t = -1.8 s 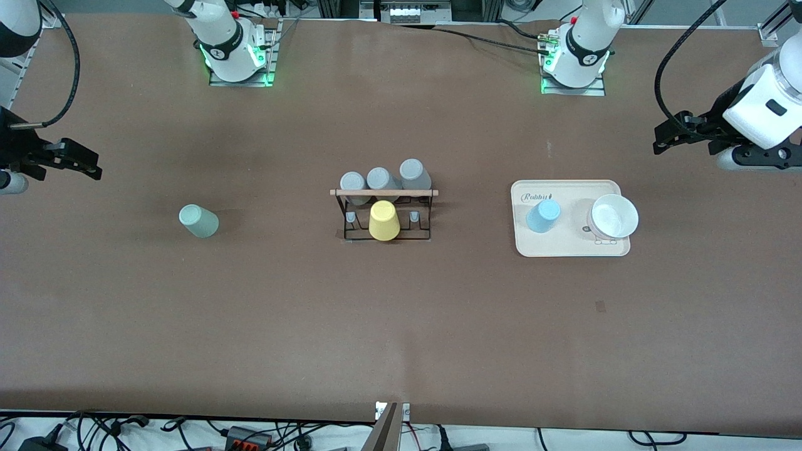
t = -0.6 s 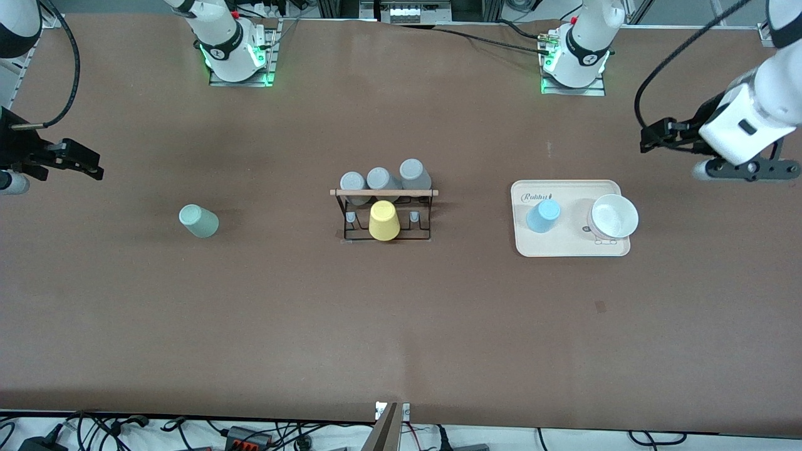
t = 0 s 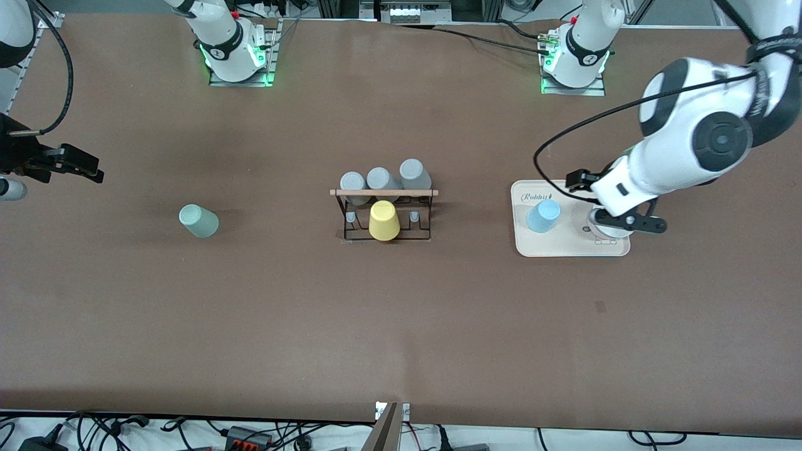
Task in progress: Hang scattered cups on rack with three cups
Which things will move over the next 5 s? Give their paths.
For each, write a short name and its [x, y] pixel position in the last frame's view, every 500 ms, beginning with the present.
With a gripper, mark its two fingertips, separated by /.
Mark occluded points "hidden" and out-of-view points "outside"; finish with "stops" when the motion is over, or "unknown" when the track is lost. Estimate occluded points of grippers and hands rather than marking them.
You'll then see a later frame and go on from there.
light blue cup: [543, 215] [543, 215] [543, 215] [542, 217] [544, 220] [523, 223] [459, 221] [423, 218] [416, 218] stops
robot's left gripper: [570, 189]/[611, 196] [542, 207]/[577, 213] [535, 207]/[568, 213] [527, 211]/[557, 217] [530, 216]/[553, 220] [535, 217]/[562, 223] [442, 209]/[470, 212] [405, 209]/[432, 209] [403, 209]/[430, 209] [403, 215]/[429, 216] [402, 214]/[428, 215]
robot's right gripper: [51, 178]/[100, 178] [57, 178]/[105, 178] [63, 180]/[110, 180] [65, 177]/[112, 177] [65, 177]/[112, 177] [69, 178]/[116, 177] [74, 179]/[120, 179] [97, 186]/[141, 184] [125, 199]/[166, 197] [134, 207]/[174, 205] [134, 208]/[175, 205]

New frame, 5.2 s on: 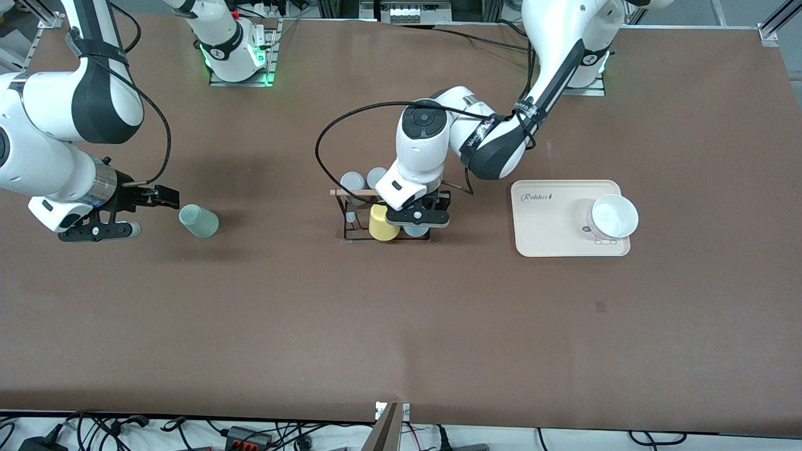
mint green cup: [198, 220] [198, 220] [198, 220] [198, 220] [198, 220] [198, 220] [198, 220] [198, 222] [189, 227] [209, 235] [266, 228]
robot's left gripper: [402, 214]/[428, 215] [401, 216]/[434, 218] [399, 218]/[437, 220] [468, 201]/[512, 205] [582, 175]/[632, 180] [647, 169]/[697, 172] [659, 153]/[711, 155] [656, 160]/[707, 162] stops
robot's right gripper: [135, 208]/[175, 205] [138, 211]/[178, 208] [143, 211]/[181, 209] [155, 220]/[192, 218] [163, 216]/[198, 215] [172, 214]/[205, 213] [175, 216]/[207, 215] [182, 216]/[205, 216] [172, 221]/[196, 220] [188, 228]/[214, 226] [252, 217]/[280, 219]

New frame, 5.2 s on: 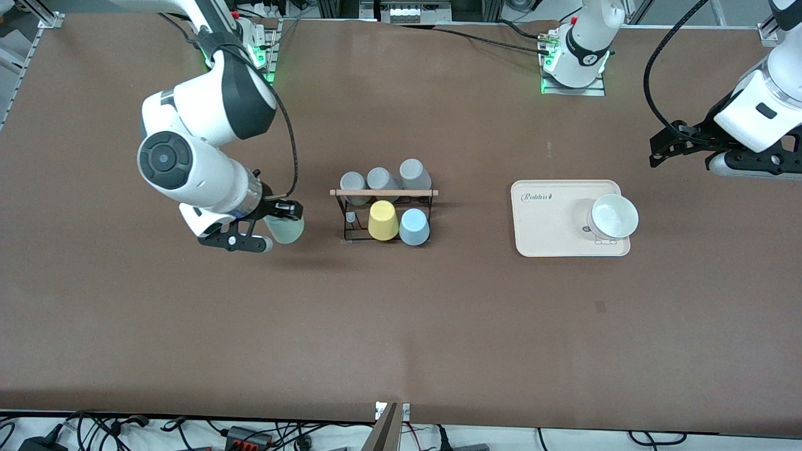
mint green cup: [284, 225] [326, 219] [337, 217] [343, 219] [349, 221] stops
robot's right gripper: [267, 212]/[294, 216] [310, 205]/[336, 211] [321, 203]/[347, 209] [329, 203]/[354, 209] [336, 208]/[361, 215] [338, 211]/[362, 218] [338, 212]/[361, 218] [335, 210]/[364, 218] [321, 209]/[357, 220] [239, 225]/[279, 239] [125, 224]/[173, 232]

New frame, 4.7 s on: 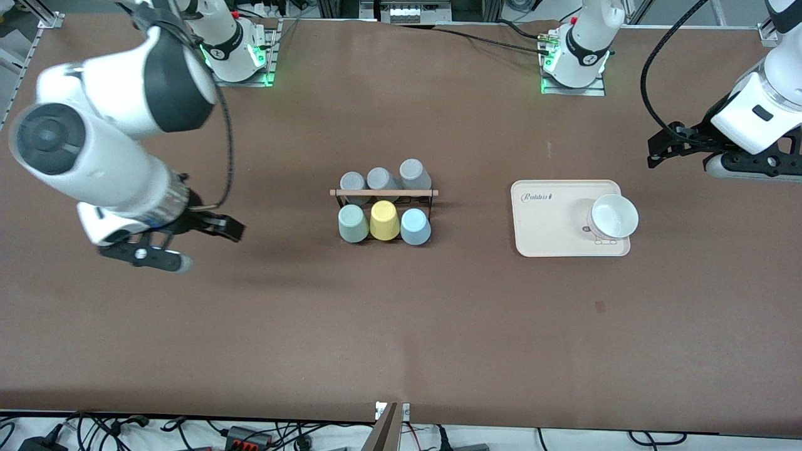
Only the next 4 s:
robot's right gripper: [187, 227]/[232, 237] [69, 214]/[119, 219] [28, 206]/[81, 206] [53, 183]/[102, 183] [60, 160]/[108, 160] [59, 157]/[107, 156] stops

